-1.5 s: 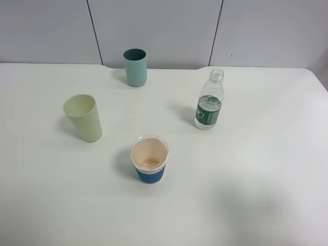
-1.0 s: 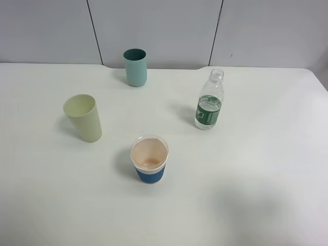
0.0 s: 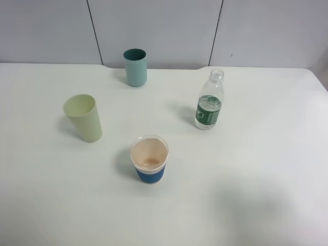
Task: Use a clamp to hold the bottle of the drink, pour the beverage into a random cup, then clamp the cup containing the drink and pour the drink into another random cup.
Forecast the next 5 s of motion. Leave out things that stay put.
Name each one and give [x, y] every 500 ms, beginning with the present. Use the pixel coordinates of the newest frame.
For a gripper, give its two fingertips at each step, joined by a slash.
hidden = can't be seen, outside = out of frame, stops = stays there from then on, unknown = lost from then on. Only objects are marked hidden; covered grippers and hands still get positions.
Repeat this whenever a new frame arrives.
black robot gripper: outside outside outside outside outside outside [274, 115]/[275, 109] [251, 120]/[251, 115] [227, 124]/[227, 120] [214, 125]/[219, 118] [204, 123]/[216, 112]

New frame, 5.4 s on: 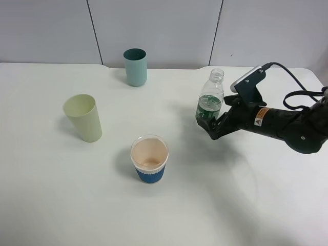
clear plastic bottle with green label: [210, 101] [210, 101] [210, 101] [209, 101] [209, 101] [208, 86] [201, 67] [174, 45] [146, 41] [129, 46] [121, 40]
black robot gripper: [197, 119]/[214, 101] [192, 117]/[210, 99] [191, 114]/[209, 96] [197, 109]/[211, 97] [198, 108]/[212, 96] [196, 94]/[210, 83] [188, 76]/[203, 64] [162, 56]/[177, 43] [135, 53]/[150, 39] [117, 57]/[132, 43] [110, 53]/[125, 38]

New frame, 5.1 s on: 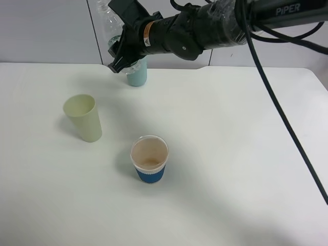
clear plastic bottle with green label: [119, 38] [117, 41] [108, 44] [99, 48] [93, 51] [89, 55] [89, 56] [90, 57] [92, 57] [94, 57] [95, 56]
black robot gripper: [109, 51]/[124, 35] [108, 53]/[120, 36] [101, 56]/[111, 37] [94, 59]/[102, 38] [90, 63]/[94, 40] [88, 67]/[87, 43] [90, 69]/[84, 45] [93, 68]/[83, 46] [96, 68]/[83, 47] [99, 66]/[83, 48] [101, 65]/[85, 48]

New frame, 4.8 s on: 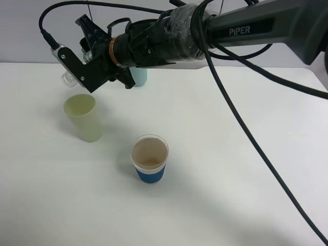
black robot gripper: [100, 66]/[85, 48] [102, 65]/[86, 48] [103, 64]/[85, 48] [103, 63]/[85, 49] [105, 63]/[86, 49] [106, 62]/[86, 50] [107, 62]/[87, 51] [107, 62]/[87, 51] [108, 61]/[86, 51] [107, 60]/[84, 53] [104, 61]/[81, 55]

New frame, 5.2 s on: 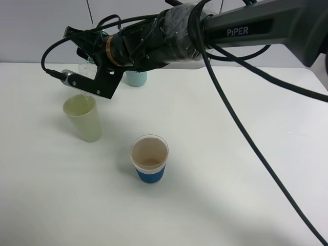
clear plastic bottle with green label: [92, 60] [89, 61] [88, 60] [85, 57] [84, 55] [86, 54] [89, 42] [100, 32] [119, 32] [167, 48] [185, 59]
black robot gripper: [103, 61]/[80, 55] [100, 62]/[77, 56] [99, 61]/[76, 56] [96, 56]/[73, 52] [96, 56]/[71, 50] [96, 57]/[72, 49] [86, 49]/[89, 37] [84, 32]/[107, 25] [103, 37]/[125, 26] [153, 57]/[174, 45] [172, 67]/[192, 57]

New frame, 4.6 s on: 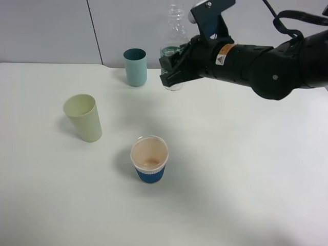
clear plastic bottle with green label: [174, 51] [187, 60] [200, 69] [213, 78] [213, 83] [213, 87] stops
black robot gripper: [160, 60]/[180, 48] [173, 68]/[193, 58] [187, 76]/[206, 67] [200, 84]/[219, 77] [201, 89]/[220, 83] [199, 93]/[220, 86] [195, 95]/[224, 85] [196, 90]/[225, 80] outside outside outside

